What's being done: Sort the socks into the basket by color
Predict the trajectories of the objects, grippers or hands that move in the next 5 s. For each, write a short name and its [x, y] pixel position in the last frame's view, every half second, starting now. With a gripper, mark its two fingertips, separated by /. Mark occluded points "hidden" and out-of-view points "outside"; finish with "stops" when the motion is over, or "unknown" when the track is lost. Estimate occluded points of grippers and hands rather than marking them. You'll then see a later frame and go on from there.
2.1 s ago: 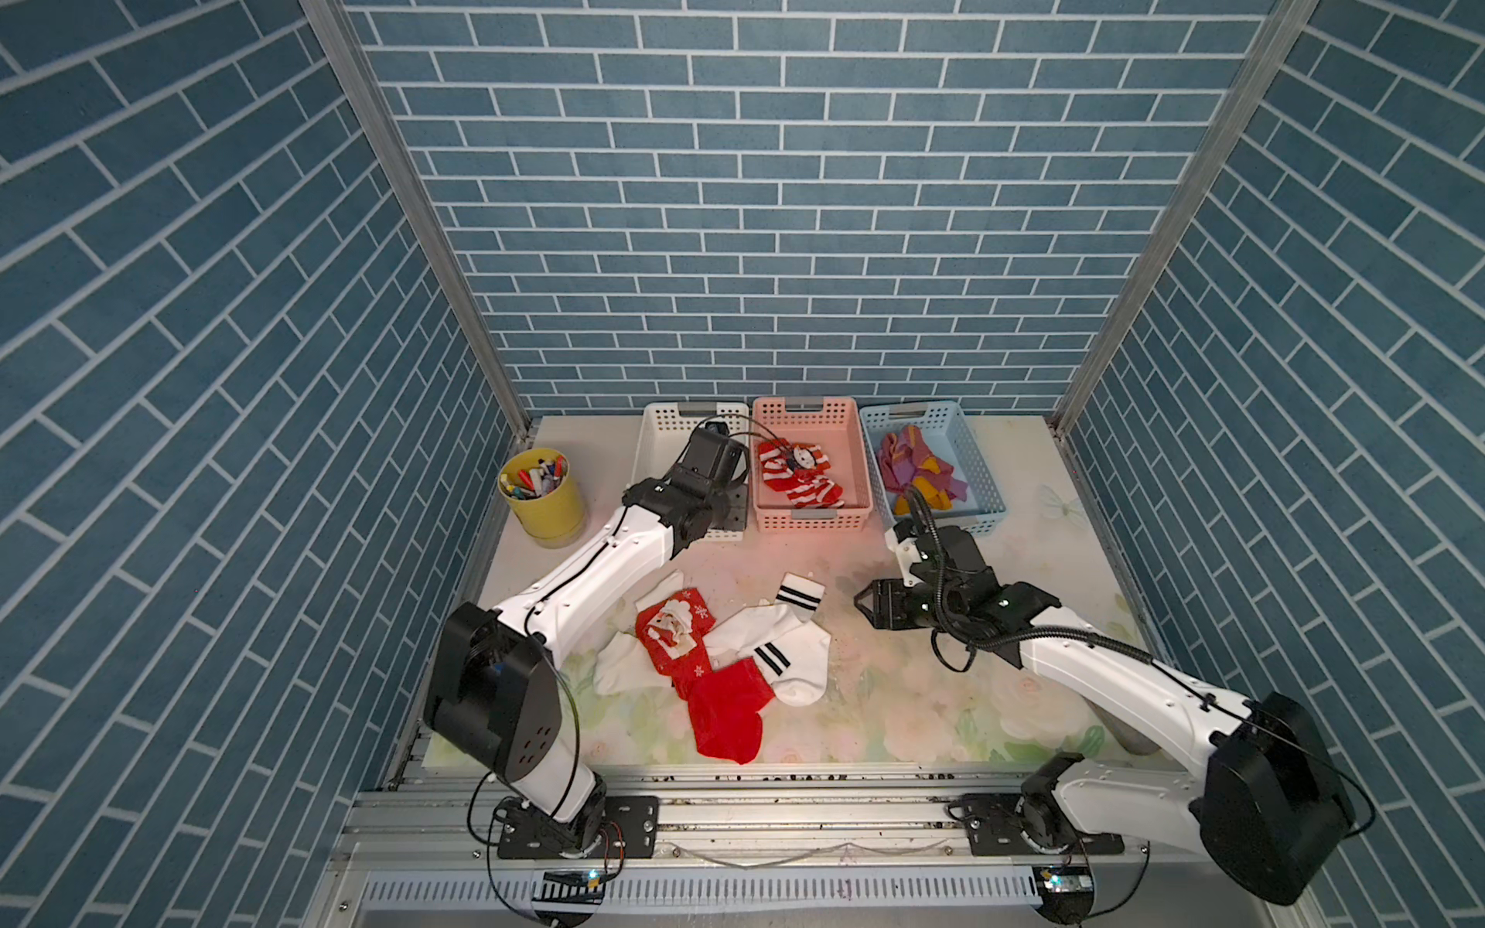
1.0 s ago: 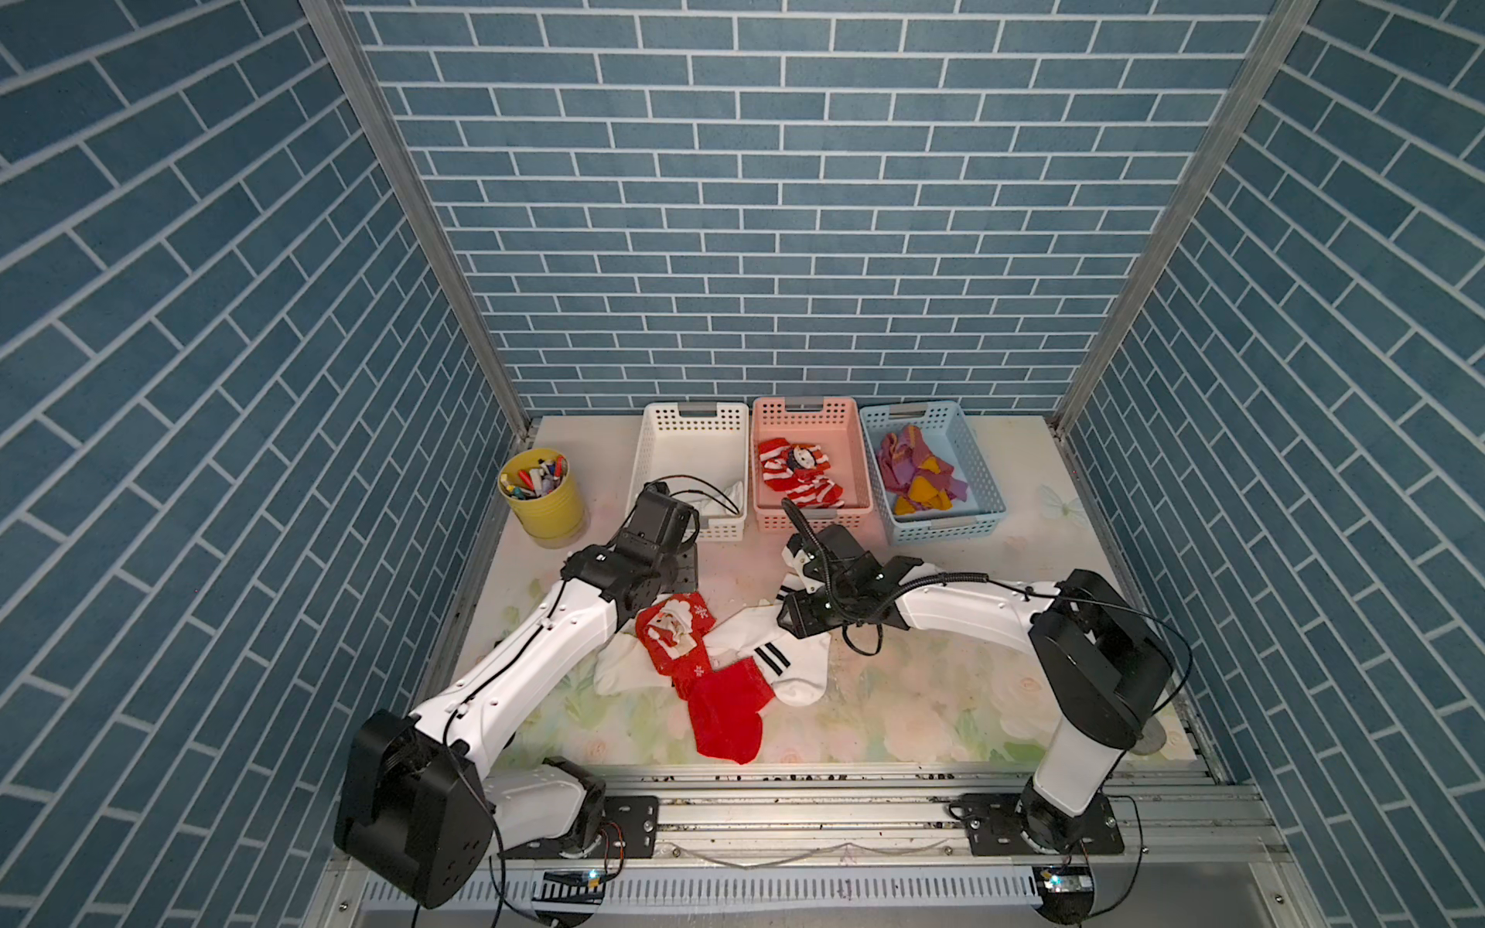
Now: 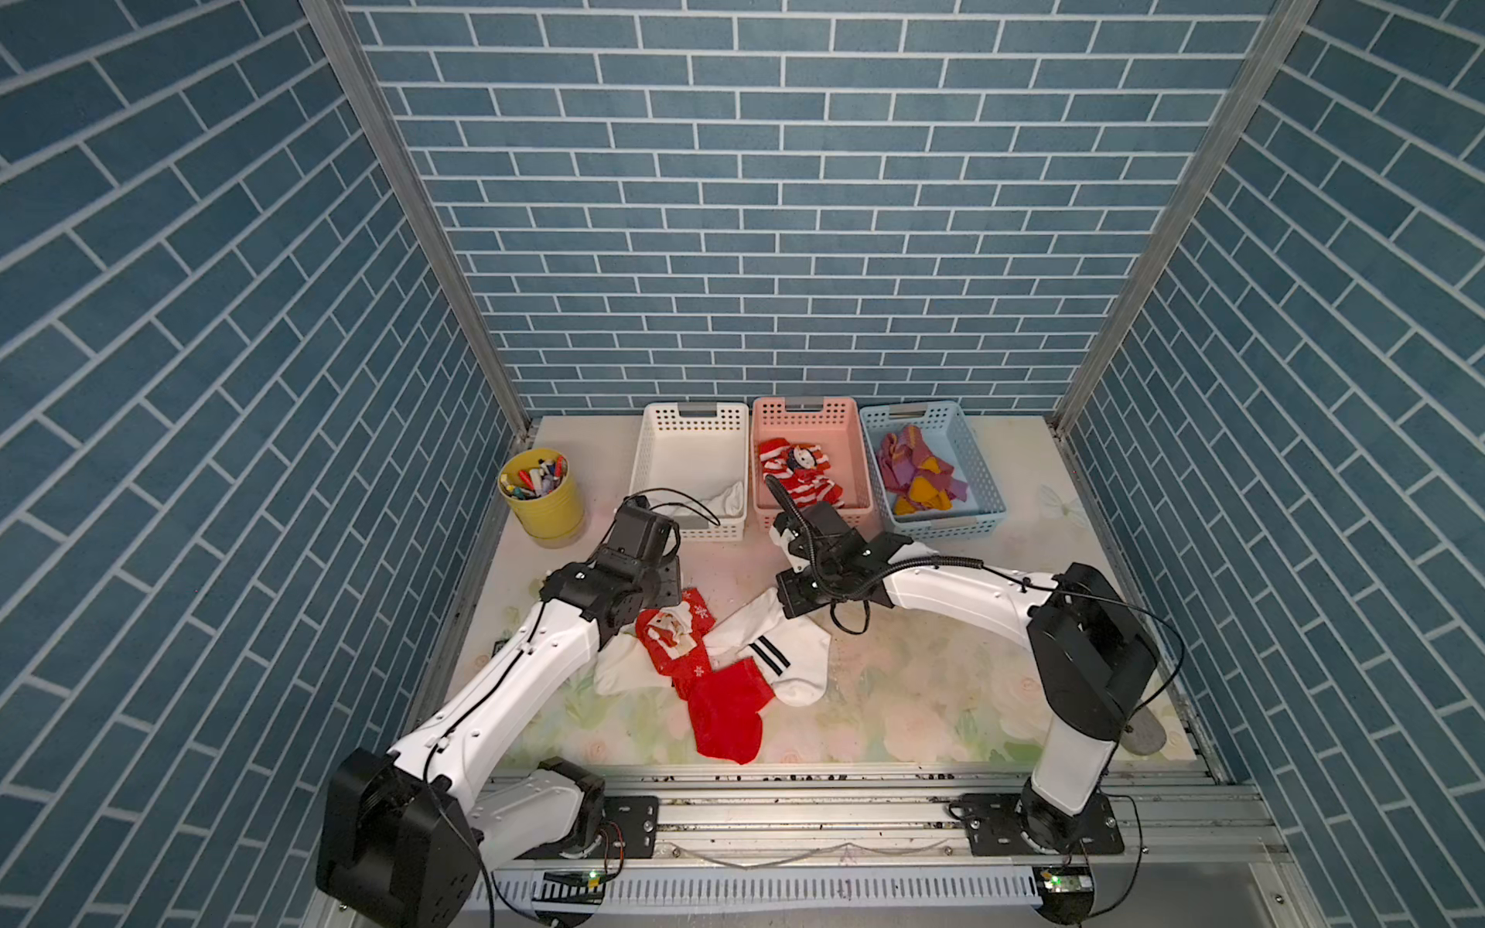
white sock with black stripes: [759, 610] [751, 566] [743, 521] [730, 490] [712, 466] [701, 471] [691, 476] stops
robot's left gripper: [638, 578]/[672, 575] [636, 574]/[671, 571] [635, 576]/[671, 573] [635, 583]/[670, 579] [635, 584]/[671, 580] [638, 585]/[673, 580] [638, 587]/[673, 582] [644, 591]/[680, 586] [677, 595]/[712, 593] [734, 612]/[769, 619] [787, 618]/[820, 631]
robot's right gripper: [779, 598]/[779, 597] [775, 564]/[776, 563] [750, 499]/[751, 499] [703, 443]/[703, 442] [701, 425]/[702, 425] [690, 414]/[691, 414] [678, 415]/[702, 411] [700, 445]/[724, 439] [776, 503]/[802, 495] [826, 538]/[853, 532] [864, 517]/[891, 514]

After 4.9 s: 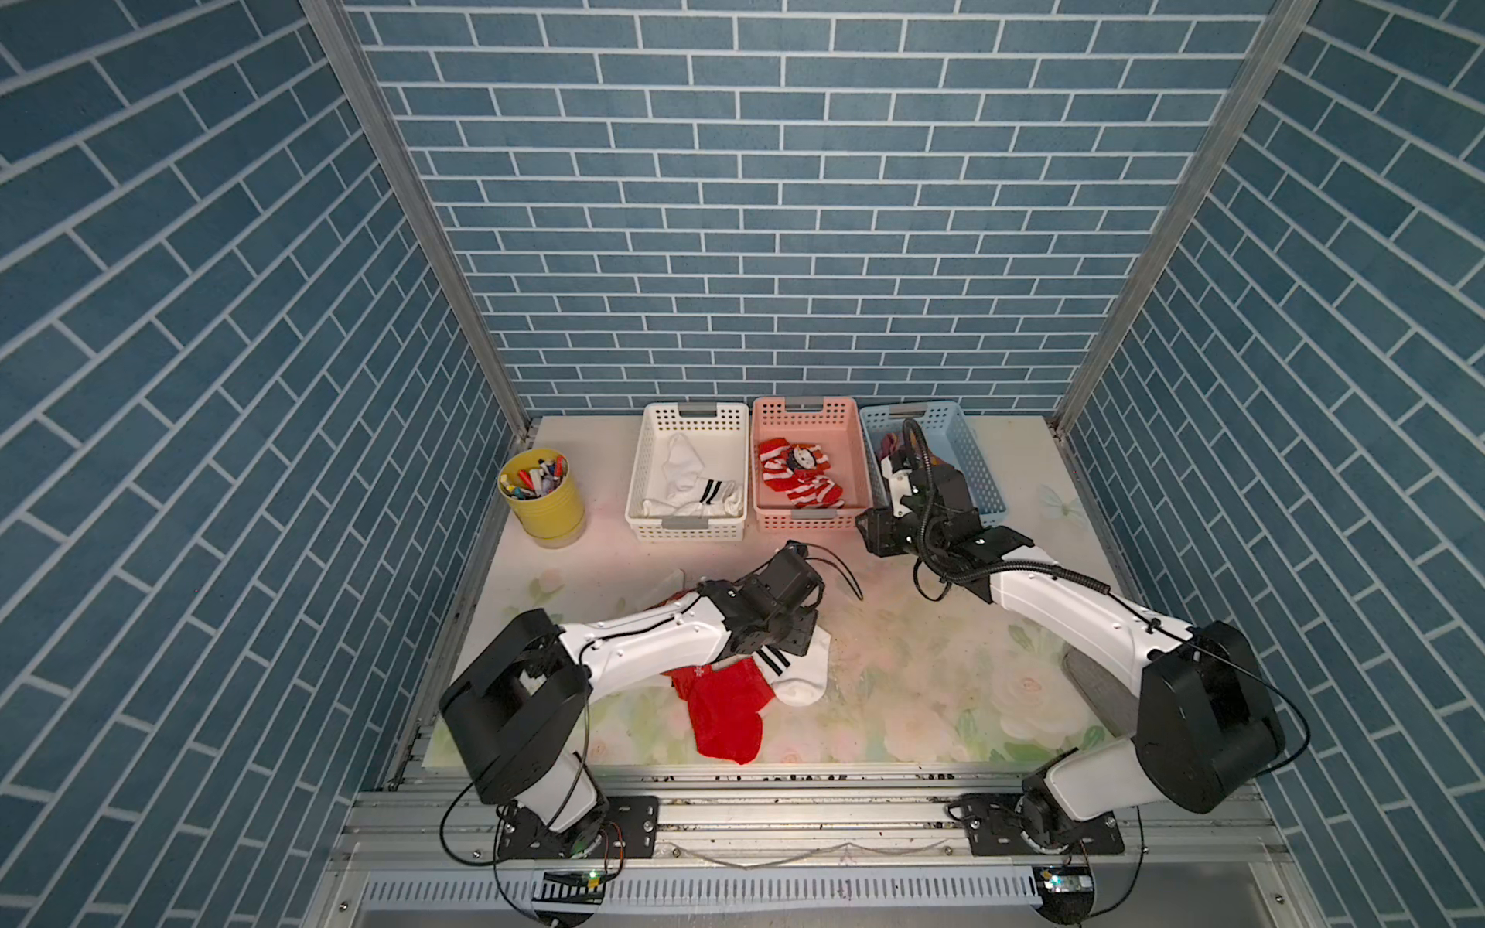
white sock with black stripes: [791, 657] [792, 657] [796, 661] [797, 656] [793, 642] [789, 629] [755, 582] [726, 513] [717, 474] [709, 447] [703, 462]
robot's left gripper: [777, 616]/[810, 628] [793, 631]/[824, 647] [798, 638]/[818, 648] [809, 641]/[812, 642] [808, 635]/[811, 636] [794, 598]/[797, 600] [756, 555]/[759, 556] [723, 479]/[726, 480] [714, 435]/[717, 435] [704, 406]/[707, 406] [686, 419]/[708, 419]
robot's right gripper: [858, 520]/[885, 517] [905, 527]/[943, 530] [913, 533]/[952, 537] [915, 537]/[953, 541] [917, 543]/[955, 547] [917, 545]/[954, 550] [916, 548]/[952, 552] [912, 550]/[946, 554] stops

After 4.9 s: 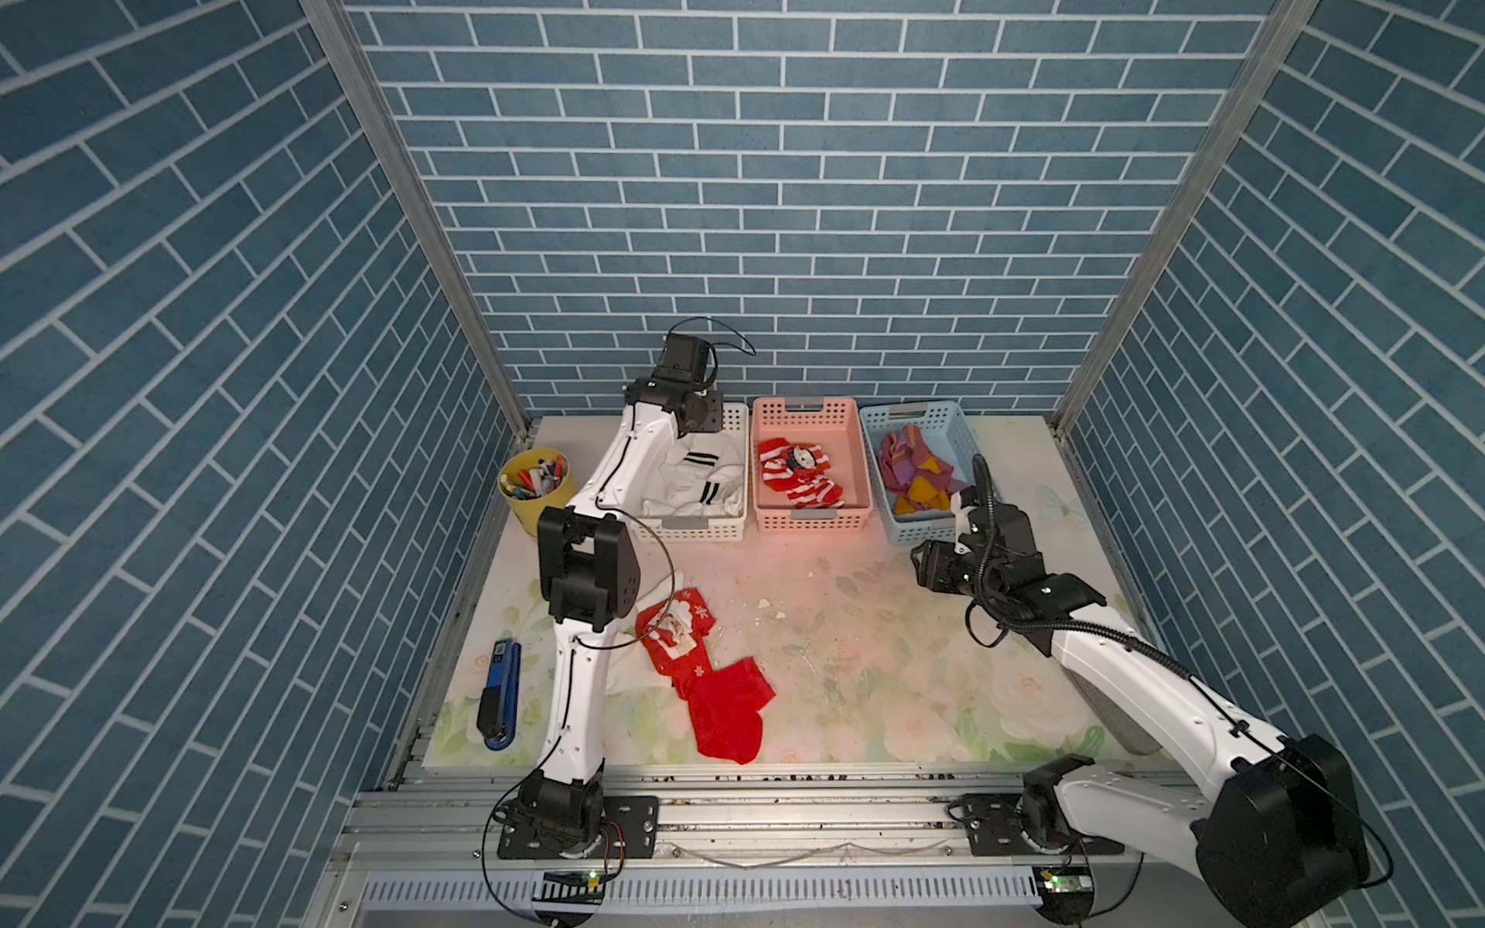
red Santa sock: [675, 631] [675, 631] [675, 631] [675, 631] [675, 631] [675, 631] [675, 631] [701, 624] [750, 602] [792, 568] [803, 522]
red sock with cream cuff: [687, 654] [687, 654] [687, 654] [687, 654] [687, 654] [687, 654] [687, 654] [696, 652] [716, 644] stops
robot's left gripper: [690, 414]/[712, 414] [659, 445]/[686, 444] [634, 512]/[664, 508] [629, 564]/[659, 557] [623, 560]/[654, 552] [617, 566]/[649, 558] [616, 570]/[649, 561] [617, 574]/[649, 566] stops
robot's right gripper: [912, 554]/[946, 558] [872, 559]/[905, 558] [801, 574]/[830, 568] [731, 599]/[757, 590] [699, 610]/[722, 600] [689, 621]/[710, 613] [697, 619]/[702, 617] [736, 617]/[737, 617] [790, 601]/[791, 600] [808, 573]/[809, 573] [819, 531]/[820, 531]

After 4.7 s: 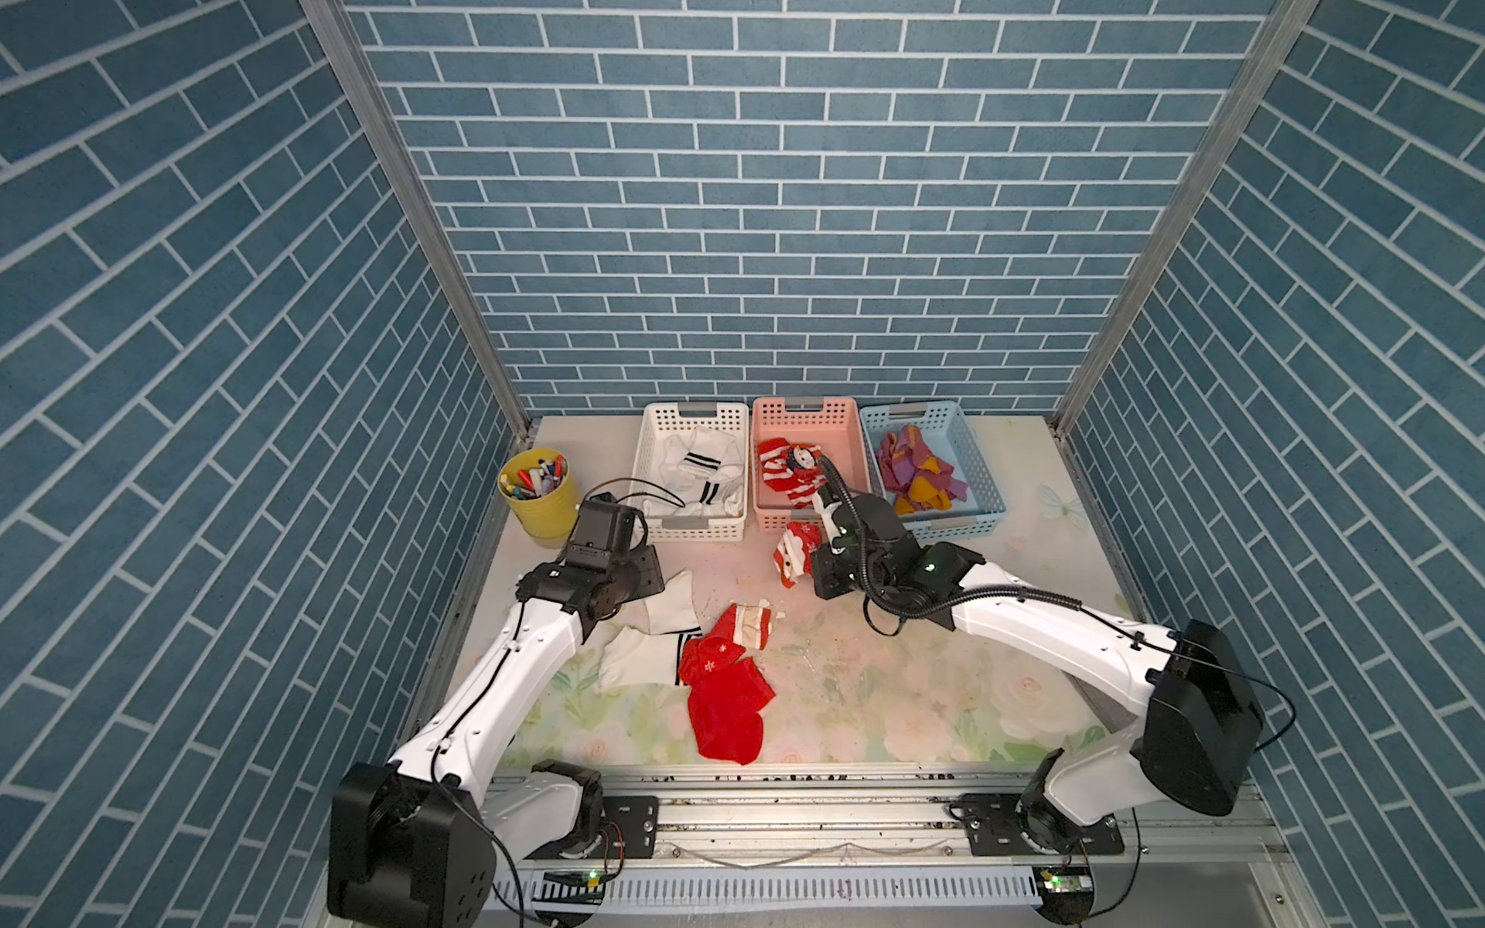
red Santa sock: [798, 552] [808, 496] [818, 447] [828, 438] [833, 476] stops
red sock with cream cuff: [726, 640] [726, 640] [726, 640] [726, 640] [726, 640] [726, 640] [726, 640] [726, 640] [728, 639] [730, 633] [753, 598]
robot's left gripper: [625, 575]/[657, 567] [630, 578]/[661, 569] [650, 584]/[682, 578] [655, 595]/[687, 590] [656, 595]/[688, 591] [675, 601]/[706, 598] [700, 619]/[730, 620] [717, 619]/[740, 620] [728, 619]/[737, 620] [743, 604]/[745, 605] [763, 560]/[765, 560]
robot's right gripper: [814, 557]/[815, 557] [828, 506]/[830, 506] [831, 446]/[832, 446] [836, 424]/[837, 423] [820, 451]/[842, 447] [848, 465]/[872, 462] [863, 511]/[887, 509] [868, 518]/[892, 517] [872, 522]/[897, 522] [880, 529]/[906, 528] [890, 540]/[917, 539]

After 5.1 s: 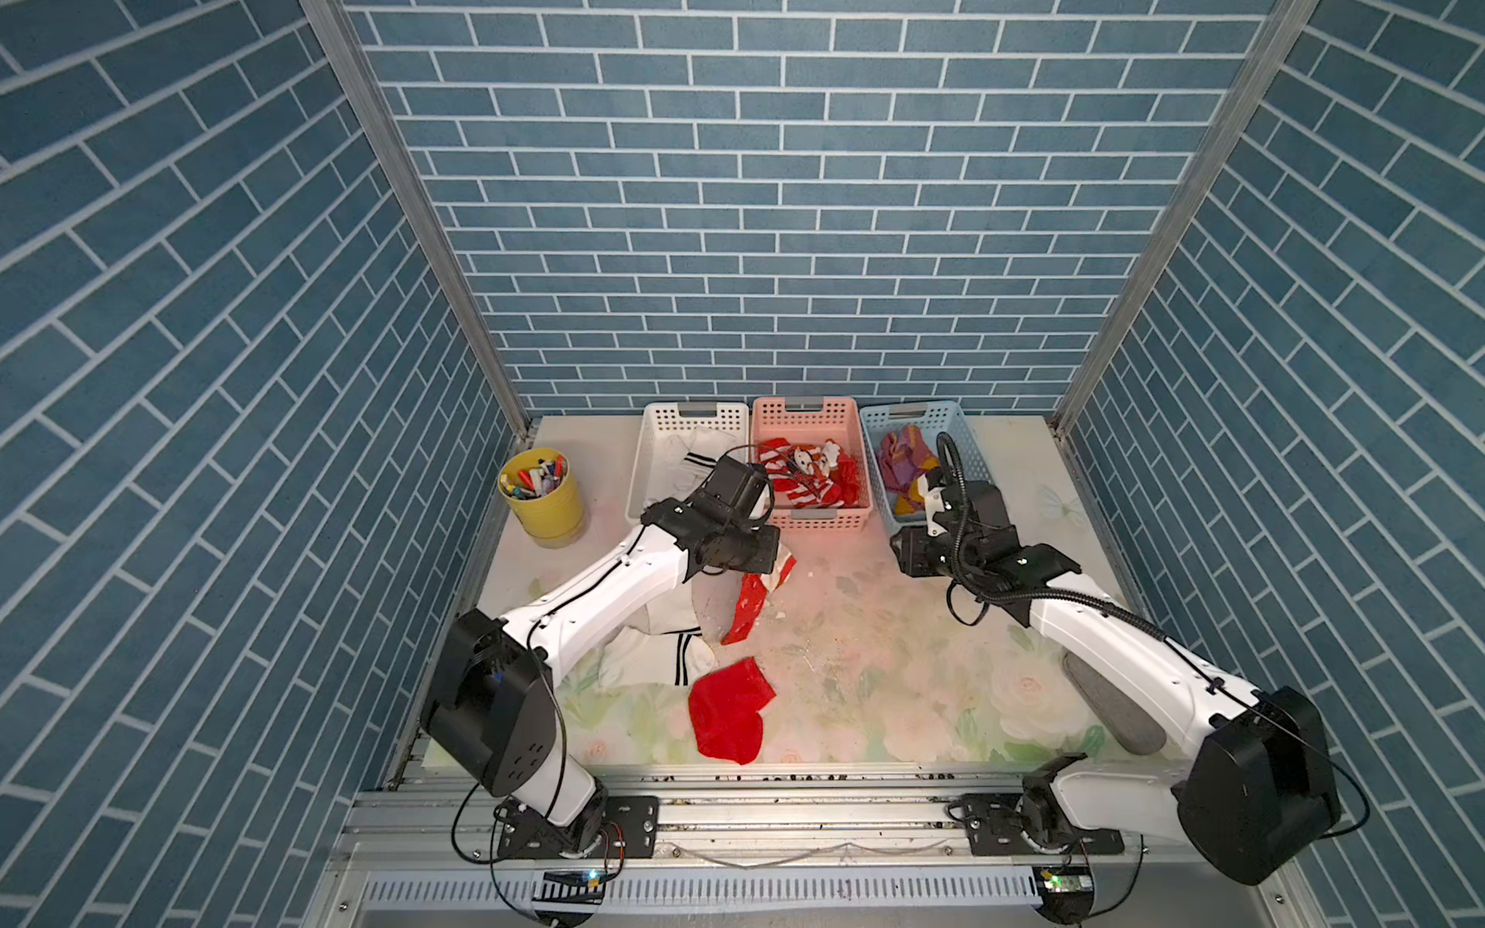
red sock with cream cuff: [756, 592] [782, 537] [807, 482] [795, 456] [791, 460] stops
robot's left gripper: [766, 552]/[768, 552] [790, 500]/[791, 500] [813, 433]/[814, 433] [791, 409]/[793, 409] [794, 406]/[796, 406] [788, 405]/[809, 403] [754, 447]/[779, 447] [697, 535]/[724, 534] [664, 594]/[693, 591] [649, 628]/[678, 624] [640, 640]/[671, 634]
robot's right gripper: [892, 541]/[919, 541] [902, 557]/[929, 556] [911, 558]/[940, 558] [927, 568]/[956, 567] [929, 576]/[959, 576] [928, 577]/[958, 578] [903, 584]/[930, 583] [834, 620]/[859, 612] [782, 654]/[804, 642] [743, 701]/[765, 681] [733, 705]/[756, 684]

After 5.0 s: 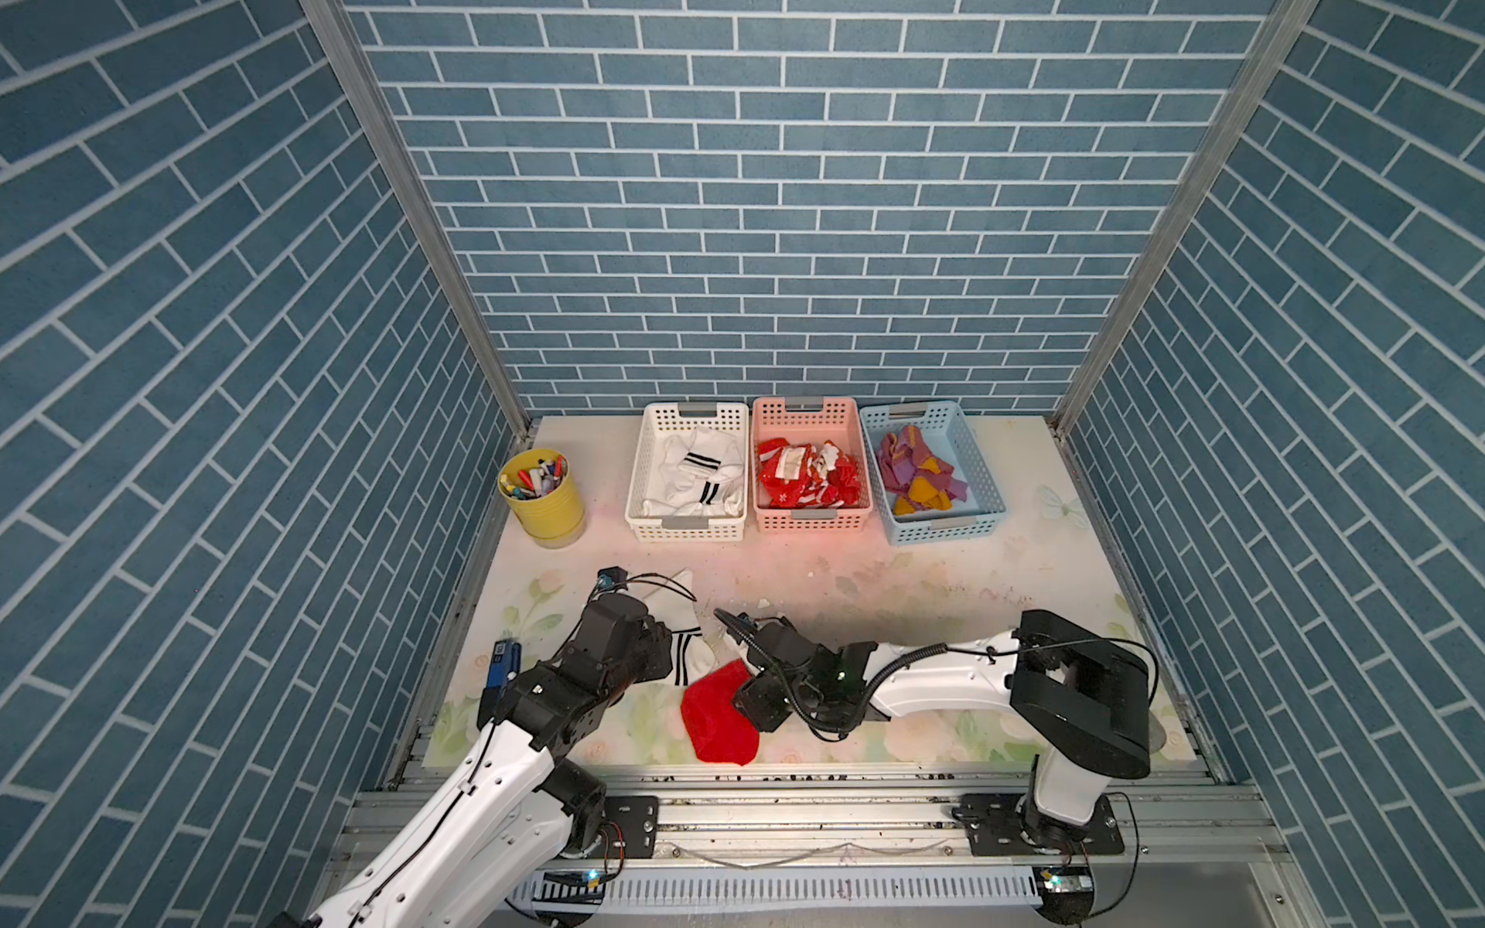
plain red sock: [722, 710] [728, 704] [760, 648] [787, 527] [793, 462] [802, 468] stops
robot's right gripper: [733, 705]/[756, 684] [751, 687]/[752, 686] [768, 614]/[769, 614] [793, 480]/[794, 480] [810, 371]/[810, 370] [811, 387]/[812, 387] [815, 475]/[816, 475] [808, 444]/[827, 439] [820, 450]/[845, 444] [821, 512]/[846, 504] [834, 550]/[860, 543]

